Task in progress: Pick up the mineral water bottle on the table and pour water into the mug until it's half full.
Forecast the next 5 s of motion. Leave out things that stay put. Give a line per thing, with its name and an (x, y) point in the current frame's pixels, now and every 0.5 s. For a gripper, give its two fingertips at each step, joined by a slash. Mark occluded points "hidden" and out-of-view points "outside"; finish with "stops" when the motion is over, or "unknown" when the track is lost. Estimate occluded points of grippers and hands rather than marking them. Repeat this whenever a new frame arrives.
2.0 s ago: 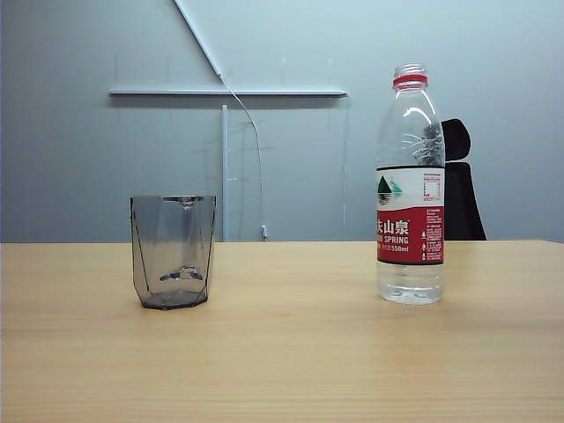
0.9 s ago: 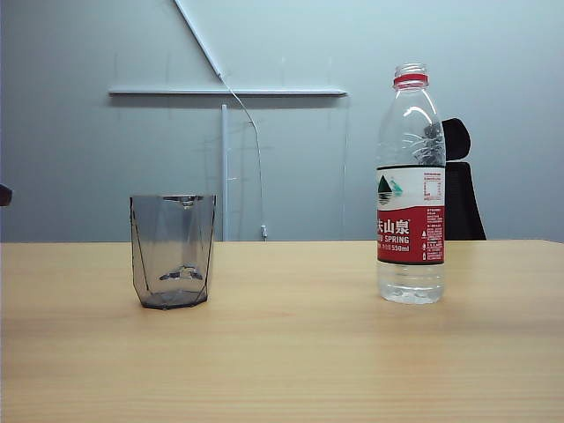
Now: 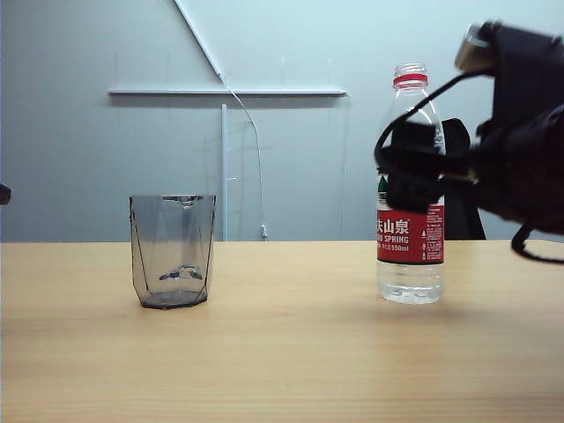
clear mineral water bottle with red label: (411, 185) (411, 185) (411, 185) (409, 185) (408, 185) (398, 179) (377, 166) (321, 166) (286, 173) (285, 176) (290, 177)
robot's left gripper: (6, 194)/(6, 194) (6, 194)/(6, 194) (6, 194)/(6, 194) (6, 194)/(6, 194) (6, 194)/(6, 194) (6, 194)/(6, 194) (6, 192)/(6, 192) (2, 192)/(2, 192) outside outside outside
robot's right gripper: (393, 188)/(481, 201) (377, 206)/(455, 218) (365, 206)/(439, 218) (369, 209)/(437, 220) (375, 210)/(431, 219) (374, 210)/(428, 219) (351, 198)/(404, 198) (294, 199)/(341, 183) (280, 214)/(315, 182) (287, 213)/(310, 172) (304, 214)/(318, 168)

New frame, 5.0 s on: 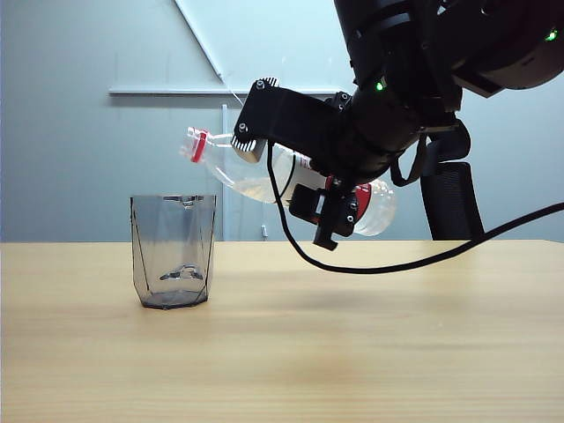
clear mineral water bottle with red label: (290, 177) (296, 175) (297, 170) (296, 167) (296, 162) (296, 160) (298, 161) (299, 161) (298, 159) (290, 160) (302, 135)
robot's right gripper: (304, 214)/(318, 168) (310, 212)/(321, 164) (316, 203)/(321, 154) (311, 185)/(316, 136) (315, 186)/(317, 137) (318, 188)/(316, 138) (322, 187)/(318, 138) (322, 187)/(318, 137) (321, 186)/(319, 137) (305, 198)/(316, 151) (290, 167)/(335, 150)

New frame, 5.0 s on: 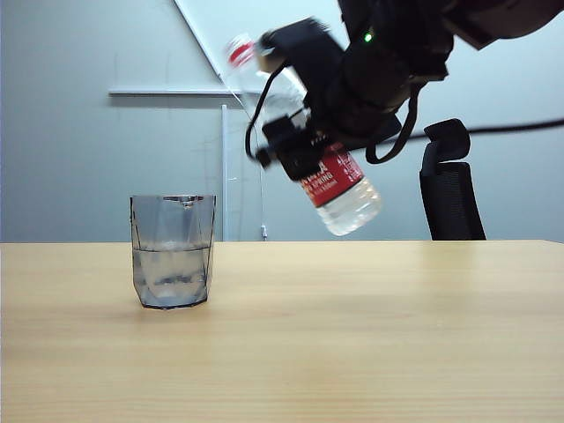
clear mineral water bottle with red label: (297, 134) (362, 150) (367, 164) (369, 184) stops
robot's right gripper: (290, 171)/(334, 149) (329, 174)/(380, 182) (337, 186)/(388, 195) (333, 203)/(394, 212) (324, 204)/(393, 219) (353, 237)/(428, 263) (363, 232)/(434, 278) (394, 154)/(396, 157) (439, 128)/(441, 130) (442, 129)/(444, 131) (515, 134)/(518, 135)

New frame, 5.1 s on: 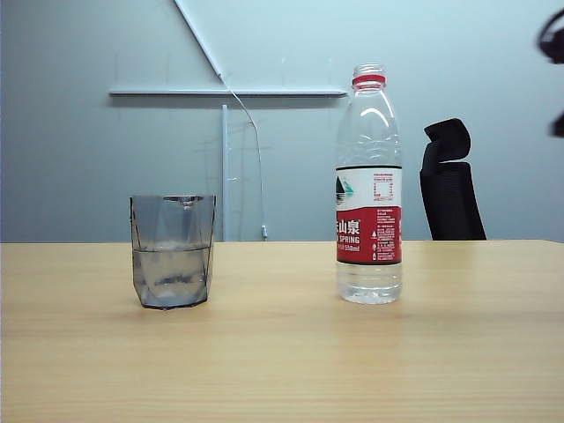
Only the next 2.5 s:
robot's right gripper: (558, 124)/(561, 125) outside outside outside stops

